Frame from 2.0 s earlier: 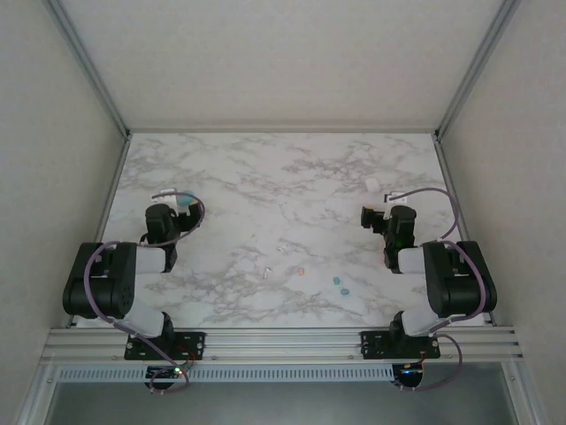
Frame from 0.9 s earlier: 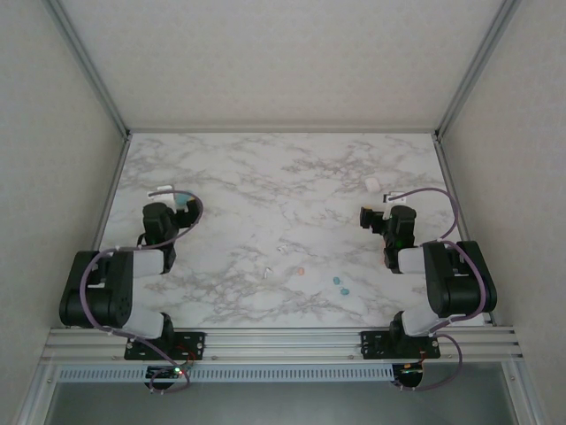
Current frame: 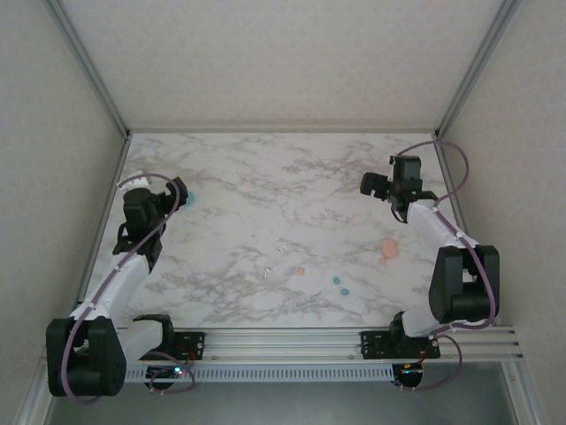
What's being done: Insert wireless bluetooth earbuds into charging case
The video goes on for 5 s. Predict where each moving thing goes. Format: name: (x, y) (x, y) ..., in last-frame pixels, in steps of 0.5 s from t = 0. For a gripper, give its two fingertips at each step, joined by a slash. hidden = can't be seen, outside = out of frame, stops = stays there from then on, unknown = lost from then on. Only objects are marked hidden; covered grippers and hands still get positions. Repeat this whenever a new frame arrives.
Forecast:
white charging case: hidden hidden (372, 184) (372, 184) hidden hidden (295, 196) (286, 203) hidden hidden hidden
robot's left gripper: (147, 191)/(177, 179) (154, 188)/(183, 175) (167, 198)/(193, 185) (164, 196)/(191, 183) (164, 198)/(191, 185) (165, 199)/(192, 186) (193, 192)/(216, 184) (226, 188)/(245, 188) (241, 186)/(256, 189) (221, 183)/(243, 183) (216, 187)/(239, 185)
robot's right gripper: (369, 179)/(398, 186) (358, 181)/(384, 187) (366, 177)/(387, 181) (364, 179)/(383, 182) (366, 184)/(381, 184) (342, 195)/(353, 192) (292, 199)/(299, 187) (283, 207)/(287, 193) (284, 204)/(288, 189) (321, 206)/(332, 205) (324, 217)/(336, 219)

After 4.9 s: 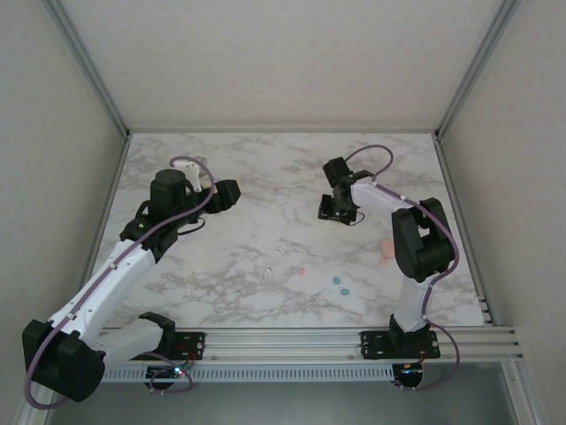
white charging case: hidden (331, 227) (326, 227) (318, 222) hidden (320, 224) (319, 223) (304, 214) (287, 203) (287, 200) (287, 198)
robot's left gripper: (217, 186)/(239, 185) (215, 187)/(238, 185) (215, 187)/(238, 186) (213, 188)/(237, 186) (209, 187)/(234, 185) (206, 189)/(231, 187) (206, 190)/(231, 188) (217, 192)/(241, 191) (259, 190)/(274, 192) (279, 193)/(289, 195) (286, 194)/(293, 197)
robot's right gripper: (324, 215)/(336, 217) (324, 221)/(336, 224) (313, 225)/(329, 230) (295, 219)/(311, 221) (322, 228)/(334, 214) (321, 235)/(328, 218) (321, 228)/(326, 217) (308, 221)/(311, 209) (289, 206)/(293, 192) (288, 202)/(293, 188) (287, 201)/(292, 187)

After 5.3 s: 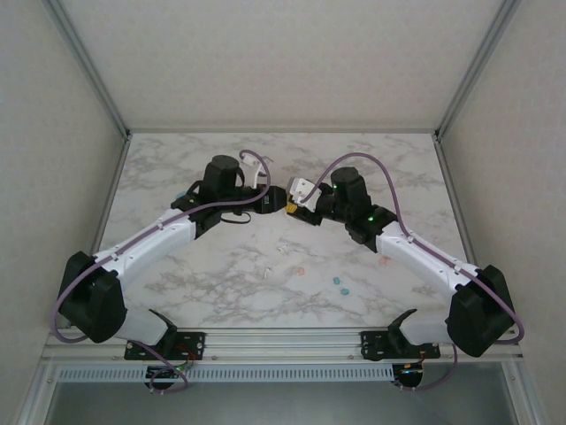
white charging case: (287, 197) (287, 197) (284, 194) (282, 192) (283, 187) (283, 184) (282, 183) (278, 183) (256, 189) (230, 193) (232, 197)
robot's left gripper: (287, 196)/(293, 198) (287, 198)/(293, 200) (289, 198)/(292, 199) (277, 198)/(280, 203) (285, 188)/(288, 194) (286, 186)/(288, 191) (286, 186)/(288, 192) (283, 188)/(286, 194) (255, 190)/(260, 195) (232, 196)/(237, 202) (232, 201)/(237, 207)
robot's right gripper: (286, 202)/(291, 187) (286, 202)/(292, 187) (285, 204)/(292, 185) (315, 167)/(332, 154) (293, 189)/(303, 184) (291, 189)/(300, 184) (289, 181)/(299, 177) (290, 170)/(305, 165) (315, 177)/(336, 177) (274, 227)/(286, 219) (268, 238)/(280, 230)

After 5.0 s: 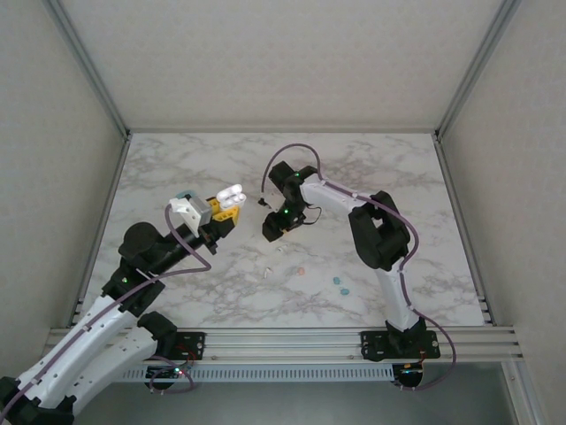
white charging case: (232, 197) (233, 197) (234, 197) (234, 197) (233, 197) (233, 197) (233, 197) (233, 197) (238, 195) (255, 192) (265, 189)
robot's left gripper: (232, 201)/(237, 207) (235, 201)/(239, 207) (235, 202)/(240, 207) (235, 202)/(240, 207) (235, 201)/(239, 207) (233, 202)/(238, 207) (233, 201)/(237, 207) (234, 201)/(238, 206) (235, 198)/(240, 204) (260, 196)/(263, 200) (268, 192)/(272, 197)
robot's right gripper: (268, 238)/(280, 230) (268, 245)/(279, 238) (271, 251)/(282, 243) (273, 257)/(284, 249) (276, 252)/(287, 244) (273, 251)/(282, 243) (273, 255)/(281, 247) (275, 252)/(281, 247) (282, 235)/(288, 232) (299, 173)/(306, 171) (283, 173)/(289, 169)

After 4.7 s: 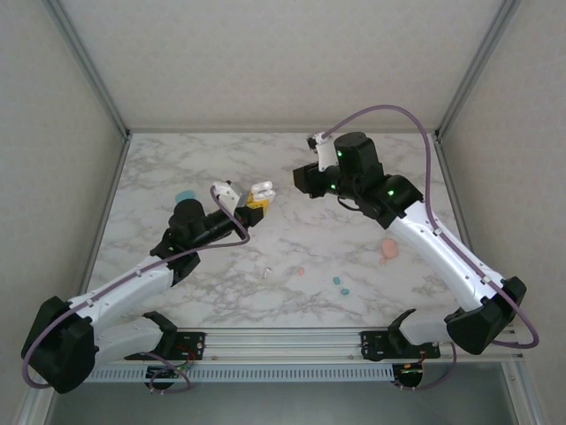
white charging case: (263, 192) (267, 188) (266, 188) (266, 187) (266, 185) (265, 185) (264, 183) (259, 182) (243, 185) (220, 186) (208, 185)
white earbud: hidden hidden hidden hidden (270, 183) (269, 183) hidden (264, 183) (251, 186) (228, 186) (216, 184)
robot's left gripper: (265, 196)/(268, 201) (269, 192)/(272, 197) (271, 191)/(274, 196) (271, 191)/(275, 195) (270, 189)/(273, 193) (270, 189)/(273, 193) (268, 188)/(272, 192) (267, 189)/(271, 194) (241, 189)/(246, 194) (216, 191)/(221, 194) (210, 189)/(216, 192)
robot's right gripper: (293, 169)/(300, 167) (281, 174)/(287, 171) (271, 179)/(277, 175) (271, 176)/(277, 172) (267, 180)/(274, 175) (264, 184)/(274, 176) (262, 186)/(280, 175) (278, 170)/(296, 164) (311, 192)/(327, 197) (278, 256)/(293, 260) (259, 261)/(274, 265)

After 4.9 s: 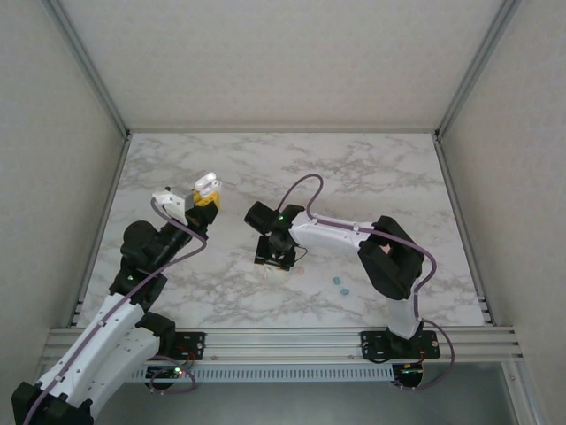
white charging case: (208, 185) (207, 185) (206, 185) (205, 185) (205, 185) (205, 185) (206, 185) (211, 186) (229, 185) (263, 180) hidden
white earbud: (216, 184) (215, 184) (214, 184) (213, 184) (213, 184) (213, 184) (214, 185) (219, 185) (236, 184) hidden hidden
robot's left gripper: (211, 189)/(216, 192) (209, 189)/(214, 192) (209, 189)/(214, 192) (208, 189)/(213, 192) (208, 189)/(213, 192) (208, 189)/(213, 193) (207, 189)/(213, 193) (211, 190)/(217, 193) (233, 189)/(238, 192) (268, 184)/(272, 188) (275, 186)/(279, 191)
robot's right gripper: (260, 262)/(275, 265) (259, 266)/(272, 269) (258, 267)/(270, 270) (259, 269)/(271, 271) (261, 268)/(273, 269) (260, 267)/(271, 267) (262, 267)/(271, 267) (262, 250)/(271, 250) (271, 188)/(281, 188) (271, 170)/(280, 170) (267, 168)/(276, 168)

